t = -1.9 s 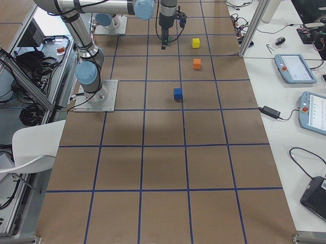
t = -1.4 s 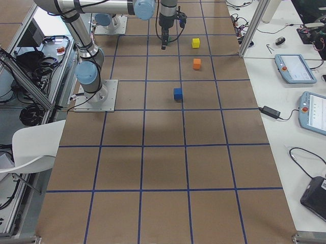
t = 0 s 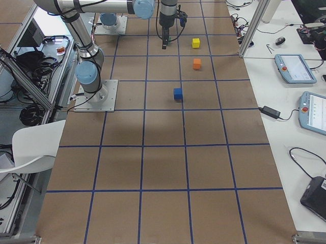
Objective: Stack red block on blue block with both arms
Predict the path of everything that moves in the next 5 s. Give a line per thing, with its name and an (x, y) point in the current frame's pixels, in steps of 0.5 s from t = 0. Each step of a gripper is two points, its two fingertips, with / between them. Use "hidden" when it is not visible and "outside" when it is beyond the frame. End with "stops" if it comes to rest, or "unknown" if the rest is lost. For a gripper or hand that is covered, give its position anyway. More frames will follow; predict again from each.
red block: hidden hidden hidden hidden hidden (185, 14) (184, 21) (182, 37) (180, 51) (183, 52) (184, 52)
robot's left gripper: outside (170, 0)/(171, 6) (168, 11)/(168, 17) (168, 16)/(167, 20) (170, 15)/(169, 18) (180, 12)/(180, 15) (184, 21)/(184, 25) (181, 39)/(182, 43) (180, 49)/(180, 53) (182, 51)/(182, 55) (184, 43)/(184, 50)
robot's right gripper: (164, 39)/(164, 49) (164, 39)/(164, 49) (164, 39)/(164, 49) (163, 39)/(163, 48) (163, 39)/(163, 48) (163, 38)/(163, 48) (163, 38)/(163, 48) (163, 37)/(163, 47) (165, 39)/(165, 50) (166, 40)/(165, 51) (167, 48)/(166, 58)

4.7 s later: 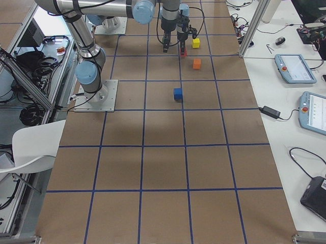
red block: (183, 52) (184, 52) (184, 52) (184, 52) (184, 52) (184, 52) (184, 52) (184, 52) (184, 52) (187, 50) (190, 48)
robot's left gripper: (183, 50)/(183, 54) (183, 39)/(184, 46) (182, 17)/(182, 24) outside/(173, 1) outside outside stops
robot's right gripper: (166, 42)/(165, 53) (169, 49)/(168, 59) (175, 47)/(176, 57) (179, 44)/(181, 54) (181, 43)/(184, 52) (184, 41)/(186, 50) (185, 43)/(186, 52) (183, 47)/(184, 56) (183, 51)/(184, 56) (185, 47)/(185, 52) (190, 46)/(190, 51)

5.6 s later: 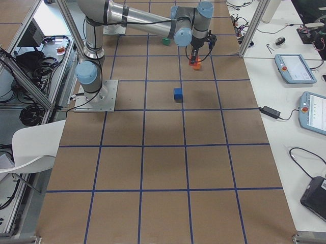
red block: (193, 61) (189, 69) (184, 76) (180, 84) (180, 86) (179, 87) stops
robot's right gripper: (193, 58)/(192, 64) (186, 69)/(186, 75) (179, 77)/(180, 83) (179, 82)/(181, 88) (179, 83)/(180, 90) (179, 85)/(180, 91) (178, 86)/(179, 93) (178, 86)/(179, 92) (178, 86)/(179, 93) (178, 83)/(180, 94) (179, 75)/(181, 86)

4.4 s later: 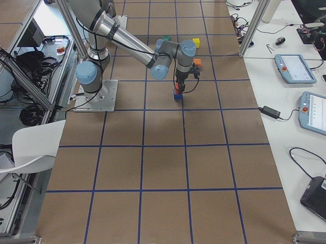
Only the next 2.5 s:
robot's right gripper: (178, 83)/(179, 94) (179, 78)/(181, 88) (178, 61)/(177, 72) (173, 47)/(173, 57) (173, 41)/(172, 51) (172, 40)/(172, 50)

